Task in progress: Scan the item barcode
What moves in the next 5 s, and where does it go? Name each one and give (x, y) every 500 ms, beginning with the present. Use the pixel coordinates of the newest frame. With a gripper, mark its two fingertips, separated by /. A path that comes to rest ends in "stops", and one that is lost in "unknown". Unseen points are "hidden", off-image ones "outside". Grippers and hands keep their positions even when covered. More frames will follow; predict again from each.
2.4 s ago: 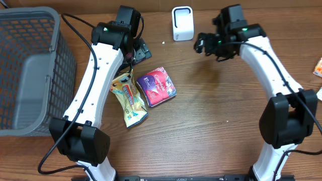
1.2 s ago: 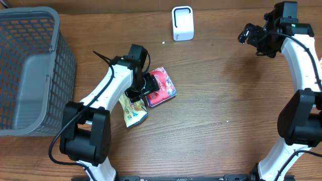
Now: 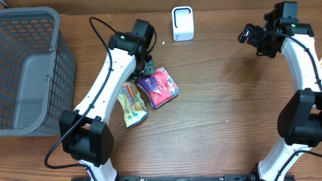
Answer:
pink and purple Carefree pack: (158, 87) (155, 85) (160, 84) (162, 83) (162, 83) (163, 83) (164, 83) (166, 83) (169, 85) (164, 86) (162, 85)
robot's left gripper: (137, 76)/(144, 75) (139, 96)/(151, 90) (149, 88)/(156, 85) (147, 81)/(158, 78) (148, 83)/(155, 80) (150, 82)/(150, 82) (139, 74)/(149, 70) (148, 78)/(155, 73) (159, 77)/(159, 77) (145, 73)/(145, 73) (124, 75)/(147, 66)

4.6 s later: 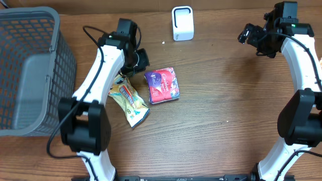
pink and purple Carefree pack: (162, 85) (162, 85) (162, 85) (162, 85) (171, 83) (188, 79) (208, 76) (234, 77) (234, 77) (222, 77) (189, 80)
robot's left gripper: (143, 68)/(143, 68) (122, 75)/(144, 66) (126, 76)/(143, 68) (129, 82)/(146, 73) (128, 82)/(147, 72) (128, 82)/(147, 72) (128, 82)/(148, 72) (129, 82)/(148, 72) (168, 69)/(169, 69) (184, 73)/(185, 73) (173, 72)/(180, 71)
robot's right gripper: (239, 38)/(259, 48) (238, 38)/(257, 48) (202, 50)/(221, 57) (177, 69)/(190, 72) (168, 81)/(179, 83) (177, 82)/(177, 82) (214, 63)/(214, 63) (217, 63)/(218, 63) (266, 61)/(272, 66) (241, 75)/(243, 77) (206, 79)/(215, 82)

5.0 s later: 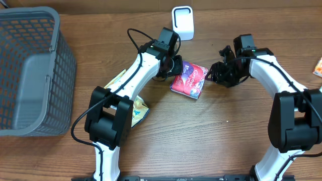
pink and purple Carefree pack: (189, 80) (189, 81) (189, 81) (187, 82) (185, 84) (206, 71) (222, 75) (218, 86) (202, 89) (199, 90) (190, 91)
robot's left gripper: (173, 72)/(180, 71) (171, 77)/(184, 75) (178, 82)/(179, 82) (176, 88)/(177, 88) (172, 90)/(177, 87) (160, 81)/(177, 72) (145, 78)/(164, 69) (143, 78)/(164, 69) (142, 78)/(164, 69) (145, 79)/(166, 70) (157, 78)/(176, 73)
robot's right gripper: (206, 79)/(215, 82) (200, 81)/(212, 86) (202, 76)/(215, 82) (193, 78)/(204, 86) (192, 82)/(192, 82) (211, 67)/(212, 67) (228, 67)/(229, 67) (214, 80)/(221, 80) (192, 67)/(218, 68) (215, 70)/(231, 73) (199, 84)/(205, 86)

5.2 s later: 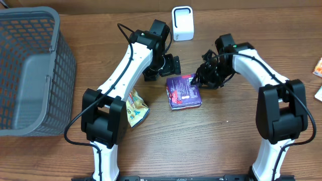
pink and purple Carefree pack: (184, 92) (184, 92) (186, 91) (180, 86) (177, 84) (177, 84) (177, 84) (177, 84) (178, 85) (188, 84) (188, 84)
robot's left gripper: (157, 79)/(178, 73) (168, 90)/(178, 87) (176, 89)/(178, 89) (163, 84)/(168, 82) (161, 85)/(168, 82) (160, 87)/(168, 82) (153, 90)/(171, 80) (151, 87)/(168, 77) (165, 86)/(171, 83) (176, 78)/(176, 78) (168, 81)/(178, 72)
robot's right gripper: (192, 84)/(199, 87) (224, 63)/(239, 71) (224, 66)/(242, 74) (201, 80)/(215, 87) (183, 87)/(197, 96) (185, 79)/(198, 87) (179, 80)/(193, 87) (179, 83)/(191, 88) (186, 81)/(203, 89) (200, 71)/(217, 79) (205, 68)/(221, 77)

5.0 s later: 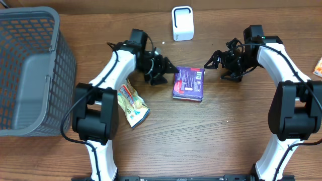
pink and purple Carefree pack: (188, 84) (191, 83) (192, 77) (193, 70) (194, 63) (205, 54) (216, 46) (226, 37) hidden (200, 2) (190, 4)
robot's left gripper: (168, 81)/(178, 72) (182, 85)/(184, 84) (183, 74)/(183, 74) (184, 72)/(184, 72) (185, 65)/(185, 65) (185, 65)/(185, 65) (184, 71)/(188, 60) (163, 71)/(180, 62) (128, 76)/(151, 65) (119, 86)/(143, 75) (118, 87)/(142, 76)
robot's right gripper: (205, 68)/(221, 77) (205, 68)/(221, 78) (201, 68)/(213, 77) (199, 66)/(205, 76) (199, 68)/(204, 76) (200, 66)/(203, 70) (209, 60)/(214, 63) (225, 42)/(233, 44) (207, 11)/(215, 9) (201, 10)/(206, 5) (189, 18)/(193, 12)

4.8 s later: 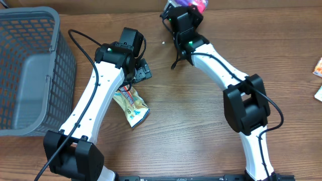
pink and purple Carefree pack: (187, 4) (194, 4) (197, 4) (286, 18) (318, 30) (303, 48) stops
yellow snack bag: (129, 100) (129, 100) (129, 100) (129, 100) (129, 100) (129, 100) (141, 96) (153, 92) (164, 94) (169, 96) (169, 96)
robot's left gripper: (118, 86)/(142, 75) (118, 87)/(142, 76) (118, 86)/(142, 76) (119, 86)/(142, 76) (121, 84)/(145, 74) (121, 84)/(145, 74) (122, 94)/(144, 83) (145, 94)/(152, 92) (160, 85)/(175, 83) (156, 81)/(156, 81) (155, 82)/(155, 82)
robot's right gripper: (191, 15)/(195, 9) (198, 14)/(202, 9) (201, 14)/(205, 8) (287, 32)/(293, 30) (307, 49)/outside (293, 26)/(321, 32) (235, 21)/(250, 30) (224, 26)/(240, 34) (225, 37)/(237, 44) (186, 70)/(186, 70) (177, 92)/(177, 92)

